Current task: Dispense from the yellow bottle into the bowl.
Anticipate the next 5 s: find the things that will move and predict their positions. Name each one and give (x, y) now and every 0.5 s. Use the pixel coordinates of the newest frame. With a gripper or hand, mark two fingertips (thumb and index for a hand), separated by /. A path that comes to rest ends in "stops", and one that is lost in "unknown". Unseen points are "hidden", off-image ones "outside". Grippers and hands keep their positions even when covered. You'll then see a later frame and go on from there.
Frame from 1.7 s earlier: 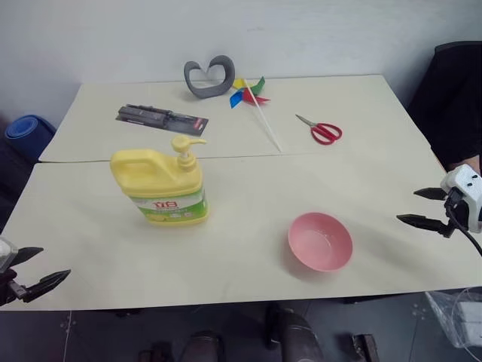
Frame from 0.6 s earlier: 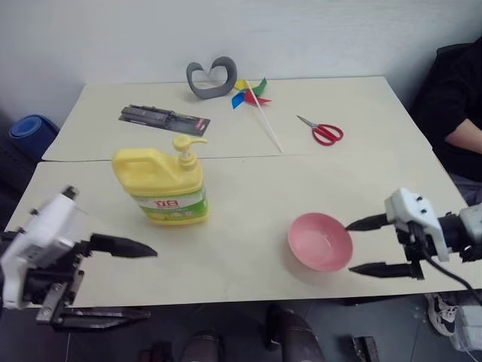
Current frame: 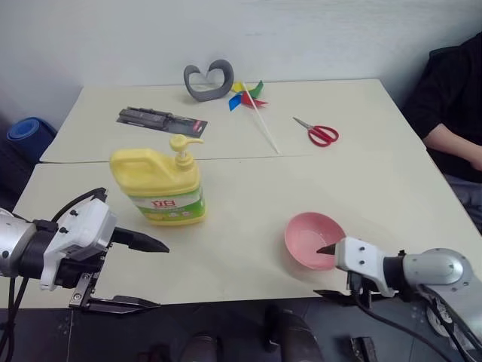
pink bowl: (319, 241) (319, 236) (319, 231) (281, 181) (235, 134) (214, 135) (206, 141) (211, 143) (216, 146) stops
left gripper: (169, 251)/(160, 305) (173, 240)/(166, 292) (176, 229)/(172, 279) (165, 165)/(168, 195) (159, 114)/(164, 122) (170, 125)/(170, 129) (167, 115)/(168, 120) (169, 124)/(170, 129) (171, 133)/(172, 137) (174, 137)/(174, 142) (177, 138)/(178, 142)
right gripper: (316, 252)/(313, 291) (312, 250)/(308, 274) (308, 248)/(303, 258) (277, 201)/(272, 210) (240, 157)/(236, 169) (224, 159)/(222, 171) (218, 164)/(217, 176) (224, 167)/(222, 179) (229, 169)/(228, 181) stops

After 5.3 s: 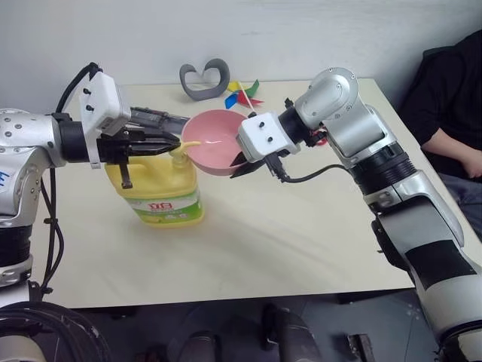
pink bowl: (215, 142) (216, 143) (217, 143) (218, 142) (218, 141) (219, 140) (218, 138) (214, 135) stops
left gripper: (180, 140)/(181, 144) (181, 143)/(182, 148) (180, 138)/(181, 142) (180, 135)/(181, 139) (181, 136)/(182, 141) (182, 137)/(183, 142) (180, 134)/(180, 138) (174, 124)/(174, 128) (176, 129)/(177, 133) (178, 131)/(179, 135) (177, 135)/(178, 141)
right gripper: (230, 166)/(230, 178) (229, 167)/(230, 179) (231, 167)/(231, 179) (232, 167)/(233, 178) (233, 166)/(233, 178) (233, 165)/(234, 177) (232, 163)/(232, 175) (227, 159)/(228, 171) stops
human hand: outside outside outside outside outside (462, 179)/(472, 183) (454, 179)/(464, 181) (450, 178)/(459, 179) outside outside outside

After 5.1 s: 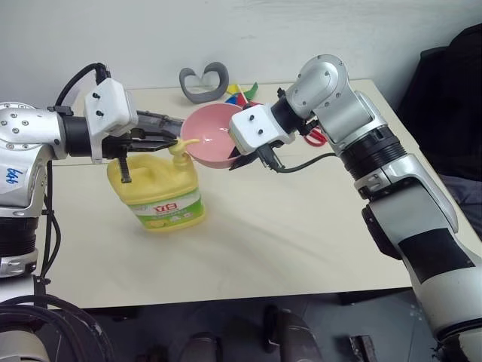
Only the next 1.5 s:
pink bowl: (215, 135) (218, 133) (244, 150) (277, 180)
left gripper: (176, 137)/(178, 142) (172, 133)/(174, 138) (139, 127)/(145, 149) (96, 123)/(107, 172)
right gripper: (228, 158)/(229, 170) (231, 157)/(232, 169) (253, 173)/(252, 184) (282, 198)/(279, 208)

